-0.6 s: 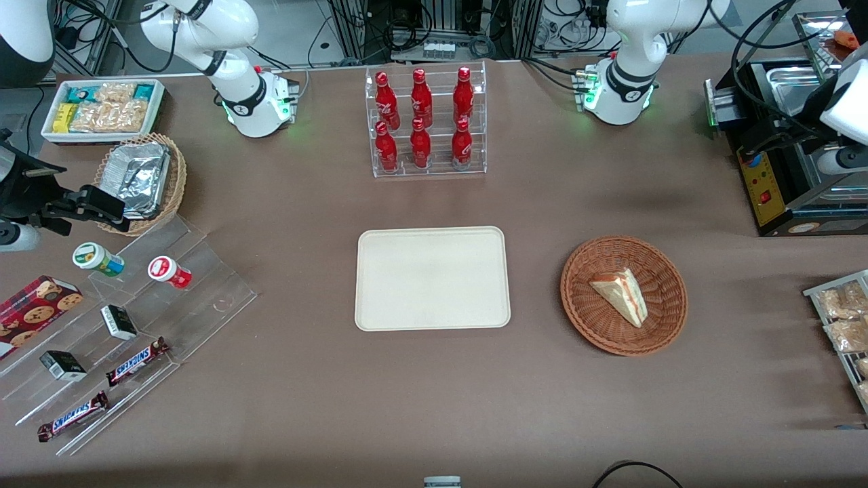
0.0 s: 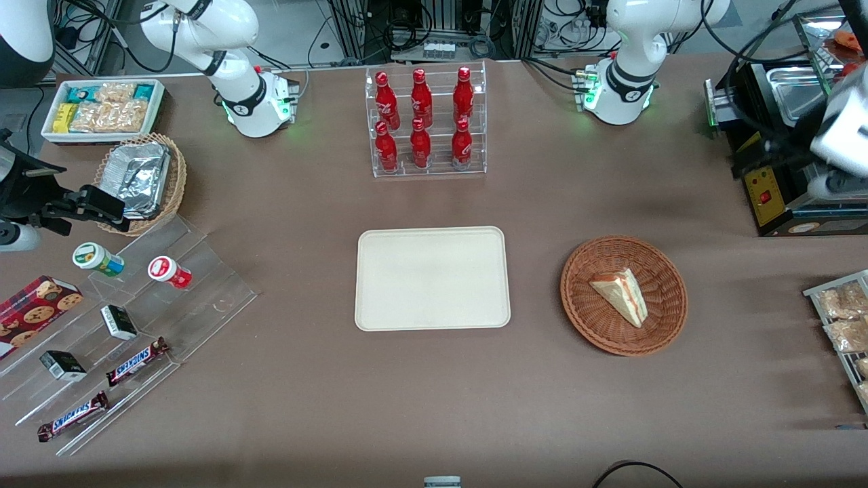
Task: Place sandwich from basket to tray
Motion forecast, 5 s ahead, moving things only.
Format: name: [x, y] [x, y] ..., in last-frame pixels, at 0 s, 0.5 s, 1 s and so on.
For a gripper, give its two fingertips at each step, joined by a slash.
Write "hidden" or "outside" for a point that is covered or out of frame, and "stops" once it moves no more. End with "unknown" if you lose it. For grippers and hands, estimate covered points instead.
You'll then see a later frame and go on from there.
triangular sandwich: [621, 294] [621, 294] [621, 294] [621, 294] [595, 282] [569, 269] [542, 256] [454, 266] [435, 271] stops
right gripper: outside outside outside [632, 304]/[651, 293] [599, 289]/[619, 281] [565, 275]/[587, 268] [532, 260]/[555, 256] [443, 270]/[464, 268] [425, 277]/[446, 277] [420, 283]/[443, 283] [450, 272]/[479, 269]

